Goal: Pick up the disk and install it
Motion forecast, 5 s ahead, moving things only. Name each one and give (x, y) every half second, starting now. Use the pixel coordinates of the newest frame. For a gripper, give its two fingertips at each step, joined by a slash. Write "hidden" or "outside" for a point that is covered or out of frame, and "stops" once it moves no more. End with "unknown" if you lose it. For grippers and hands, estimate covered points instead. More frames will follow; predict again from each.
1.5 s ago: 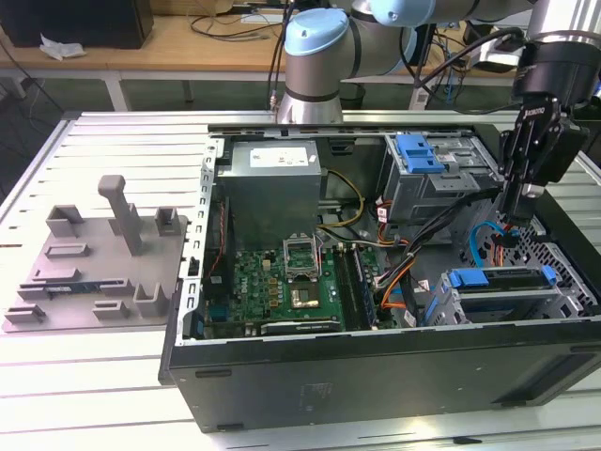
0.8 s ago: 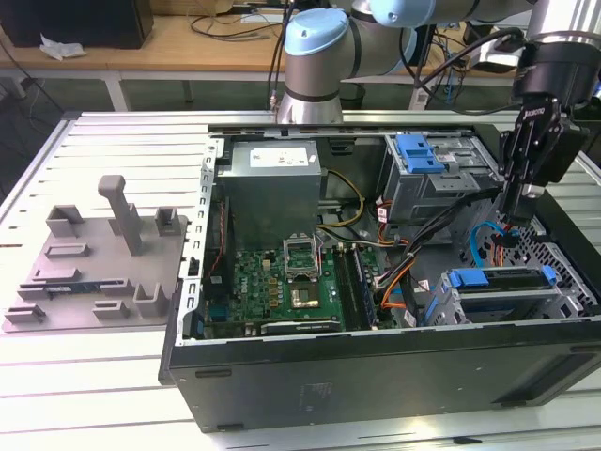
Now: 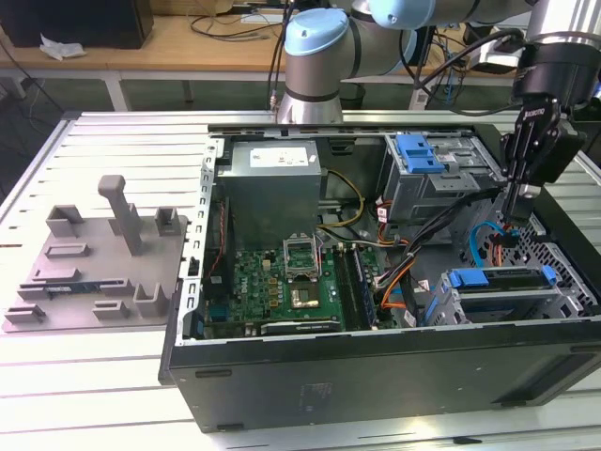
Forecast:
gripper: (513, 215)/(518, 217) (515, 216)/(518, 217) (516, 218)/(519, 219) (518, 221)/(521, 222) (517, 223)/(520, 224) (517, 227)/(520, 228) (517, 230)/(520, 231) (518, 236)/(521, 237) (520, 243)/(523, 245) (523, 249)/(526, 251) (524, 255)/(527, 257)

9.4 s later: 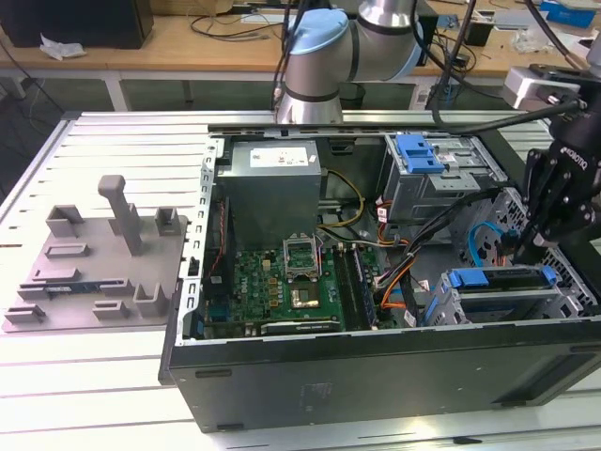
gripper: (525, 252)/(527, 256) (525, 255)/(528, 259) (525, 255)/(528, 260) (527, 259)/(530, 264) (523, 262)/(525, 267) (521, 263)/(524, 268) (524, 264)/(527, 269) (525, 264)/(528, 269) (525, 263)/(528, 268) (525, 261)/(528, 266) (525, 257)/(528, 262)

